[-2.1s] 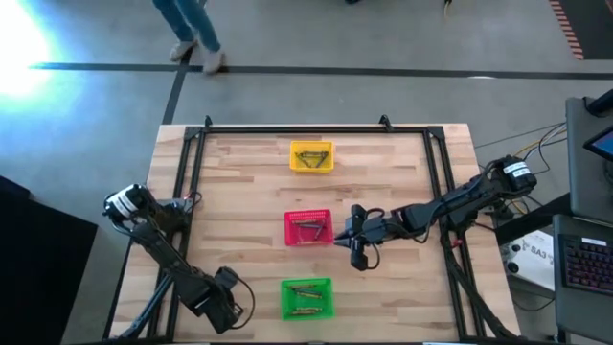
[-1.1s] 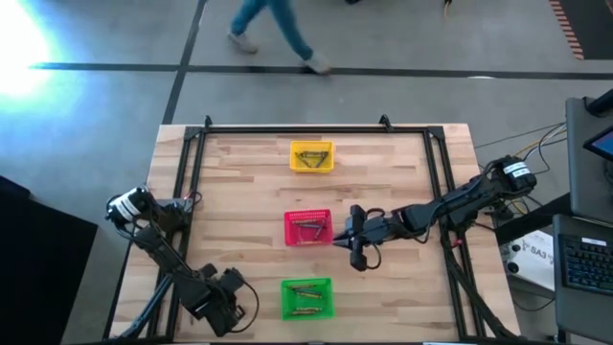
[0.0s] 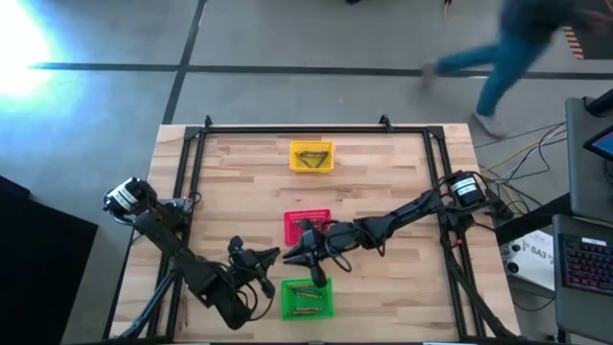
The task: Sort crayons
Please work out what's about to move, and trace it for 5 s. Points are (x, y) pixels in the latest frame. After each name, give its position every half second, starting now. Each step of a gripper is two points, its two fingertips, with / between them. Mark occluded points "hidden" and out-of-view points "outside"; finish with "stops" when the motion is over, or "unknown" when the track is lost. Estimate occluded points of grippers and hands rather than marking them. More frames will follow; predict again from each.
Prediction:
blue-gray crayon: (278, 251) (283, 246) (286, 248) (266, 238) (255, 237) (253, 240) hidden hidden (253, 240) stops
robot's left gripper: (279, 250)/(279, 250) (286, 242)/(287, 242) (290, 245)/(290, 245) (291, 246)/(291, 246) (289, 256)/(289, 256) (239, 264)/(239, 265) (245, 273)/(245, 273) (247, 270)/(247, 270) (238, 276)/(238, 276) (236, 270)/(236, 270) (237, 268)/(237, 268)
robot's right gripper: (284, 262)/(284, 259) (285, 254)/(285, 251) (285, 255)/(285, 252) (286, 244)/(286, 241) (288, 241)/(288, 240) (269, 227)/(269, 226) (259, 235)/(259, 234) (253, 224)/(254, 223) (254, 225)/(254, 224) (258, 226)/(258, 225) (262, 218)/(263, 216)

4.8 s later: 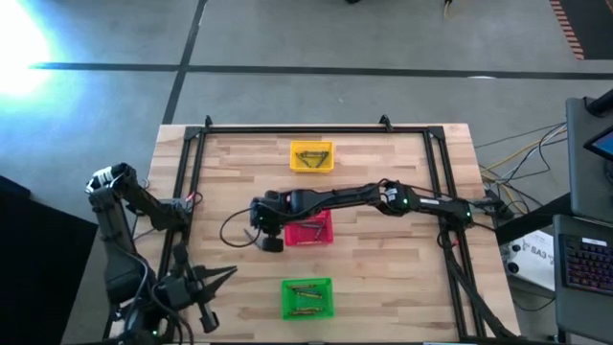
blue-gray crayon: (253, 240) (253, 240) (253, 240) (246, 247) (240, 255) (236, 259) (265, 249) hidden hidden hidden hidden
robot's left gripper: (237, 268)/(237, 268) (236, 269)/(236, 269) (236, 268)/(236, 268) (237, 267)/(237, 267) (237, 267)/(237, 267) (237, 267)/(237, 267) (269, 251)/(269, 251) (258, 265)/(258, 265) (237, 270)/(237, 270) (233, 254)/(232, 261) (235, 256)/(235, 258)
robot's right gripper: (263, 227)/(263, 226) (266, 220)/(267, 213) (258, 222)/(262, 210) (254, 237)/(257, 225) (246, 256)/(246, 242) (249, 262)/(248, 250) (285, 244)/(285, 235) (340, 245)/(338, 235) (353, 237)/(352, 229) (344, 215)/(345, 204) (343, 200)/(345, 189)

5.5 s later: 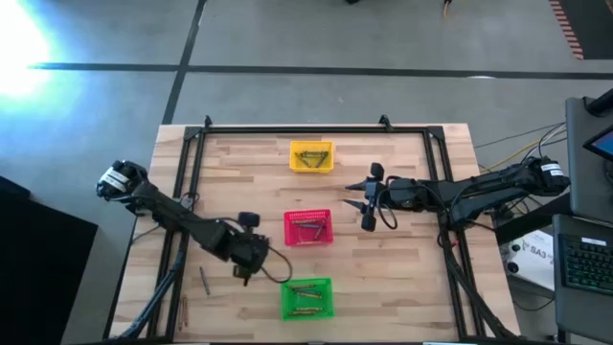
blue-gray crayon: (204, 281) (204, 281) (204, 281) (204, 281) hidden hidden hidden hidden hidden (300, 220) (303, 228)
robot's left gripper: (261, 243)/(261, 243) (309, 222)/(309, 223) (307, 213)/(308, 222) (242, 250)/(247, 256) (217, 269)/(224, 274) (199, 284)/(211, 290) (204, 283)/(211, 287) (235, 264)/(236, 265) (272, 225)/(272, 225) (302, 222)/(302, 222) (307, 215)/(307, 215)
robot's right gripper: (343, 199)/(345, 189) (345, 200)/(347, 192) (347, 203)/(350, 193) (348, 203)/(351, 194) (348, 203)/(350, 194) (348, 204)/(350, 195) (350, 218)/(352, 209) (343, 226)/(345, 217) (314, 232)/(314, 221) (313, 228)/(313, 217) (316, 212)/(319, 201)

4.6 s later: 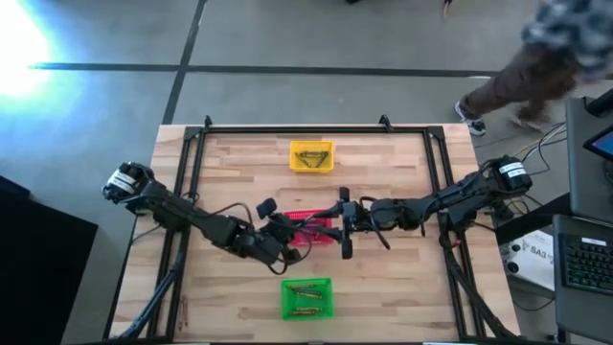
blue-gray crayon: (306, 218) (303, 230) stops
robot's left gripper: (305, 221)/(305, 222) (306, 213)/(306, 213) (296, 225)/(296, 225) (228, 283)/(231, 285) (197, 307)/(205, 314) (188, 312)/(194, 317) (188, 313)/(188, 313) (173, 319)/(173, 319) (179, 314)/(179, 314) (204, 301)/(204, 301) (228, 304)/(233, 308)
robot's right gripper: (314, 229)/(314, 218) (316, 212)/(319, 201) (318, 214)/(321, 204) (327, 213)/(330, 202) (327, 214)/(330, 203) (326, 215)/(329, 205) (326, 215)/(329, 205) (326, 215)/(329, 204) (326, 215)/(329, 205) (326, 216)/(329, 205) (328, 220)/(330, 210)

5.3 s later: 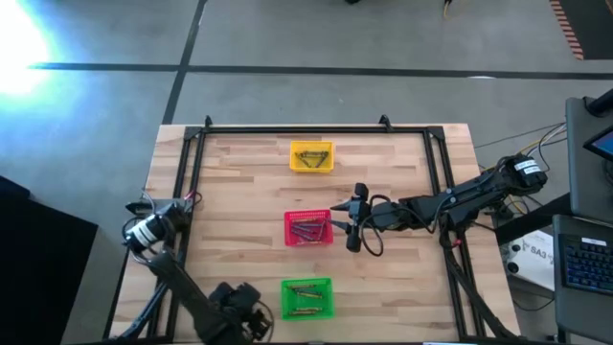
orange crayon: hidden hidden hidden (223, 278) (221, 272) (217, 265) hidden hidden hidden (278, 248) (301, 253)
orange crayon: hidden hidden hidden (301, 279) (306, 291) (312, 307) stops
robot's left gripper: (248, 298)/(260, 309) (249, 301)/(257, 309) (251, 295)/(252, 296) (288, 271)/(288, 271) (309, 280)/(311, 282) (265, 249)/(273, 260) (222, 247)/(227, 253) (207, 242)/(212, 245) (216, 246)/(218, 248) (261, 238)/(261, 238) (300, 246)/(300, 246)

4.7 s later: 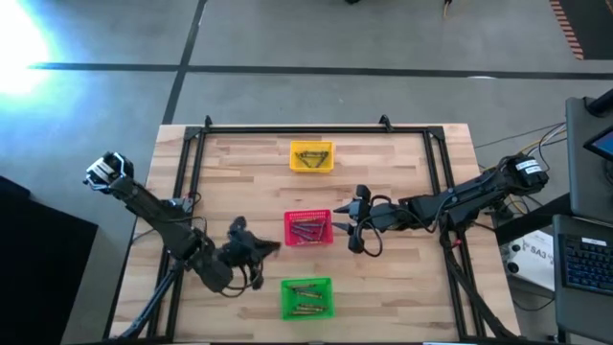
orange crayon: (278, 248) (316, 256) hidden hidden (306, 288) stops
robot's left gripper: (279, 244)/(279, 244) (316, 252)/(316, 252) (320, 289)/(320, 289) (315, 282)/(315, 288) (309, 264)/(309, 269) (278, 201)/(279, 206) (267, 187)/(269, 192) (258, 183)/(259, 188) (255, 170)/(256, 176) (234, 173)/(235, 178) (230, 174)/(231, 179)
robot's right gripper: (331, 223)/(333, 213) (332, 223)/(334, 213) (334, 223)/(336, 213) (338, 228)/(340, 218) (351, 247)/(353, 236) (363, 254)/(363, 241) (360, 234)/(359, 222) (377, 216)/(377, 205) (371, 190)/(371, 179) (381, 189)/(382, 179) (387, 191)/(388, 182)

